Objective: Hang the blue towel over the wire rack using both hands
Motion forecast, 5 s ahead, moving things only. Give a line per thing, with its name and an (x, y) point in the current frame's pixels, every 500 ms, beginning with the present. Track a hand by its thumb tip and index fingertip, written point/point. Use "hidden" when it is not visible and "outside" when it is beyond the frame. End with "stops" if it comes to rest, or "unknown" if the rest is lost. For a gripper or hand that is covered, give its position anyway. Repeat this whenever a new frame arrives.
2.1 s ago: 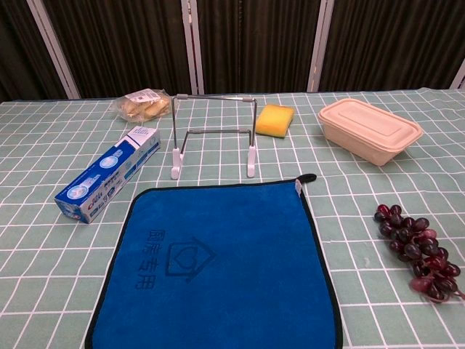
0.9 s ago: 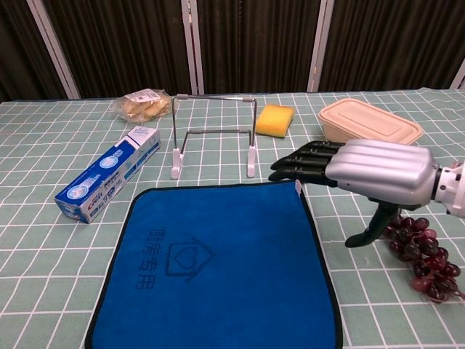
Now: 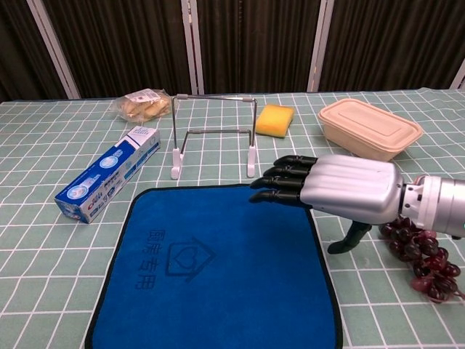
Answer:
left robot hand: outside outside outside outside (0, 211)/(48, 140) (47, 243)/(86, 200) (89, 260)/(120, 230) (113, 264)/(142, 239) (125, 260)/(152, 239) (134, 256)/(161, 237) (142, 252)/(150, 245)
right robot hand: (328, 250)/(248, 200) (319, 257)/(240, 207) (305, 257)/(228, 207) (288, 248)/(268, 236) (282, 242)/(273, 237) (279, 238)/(270, 234) (280, 237)/(270, 233) (281, 236)/(271, 232) (281, 235)/(272, 230) (282, 233)/(272, 229) (282, 230)/(272, 225)

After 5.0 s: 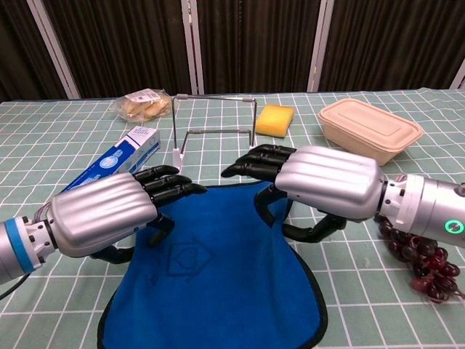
blue towel: (214, 264) (217, 236) (204, 124) (197, 65) (194, 50) (201, 86) (208, 110) (210, 117) (206, 128) stops
left robot hand: (142, 252)/(150, 245) (140, 199)/(154, 187) (127, 82)/(143, 63) (127, 22)/(144, 5) (125, 10)/(141, 6) (127, 56)/(139, 39) (128, 91)/(138, 76) (126, 101)/(136, 87) (125, 120)/(147, 57) (89, 124)/(109, 49) outside
right robot hand: (282, 230)/(272, 225) (277, 178)/(266, 172) (259, 53)/(245, 46) (253, 2)/(241, 0) (254, 6)/(243, 4) (272, 40)/(263, 28) (287, 75)/(278, 64) (292, 83)/(284, 71) (296, 106)/(269, 47) (315, 103)/(281, 23) outside

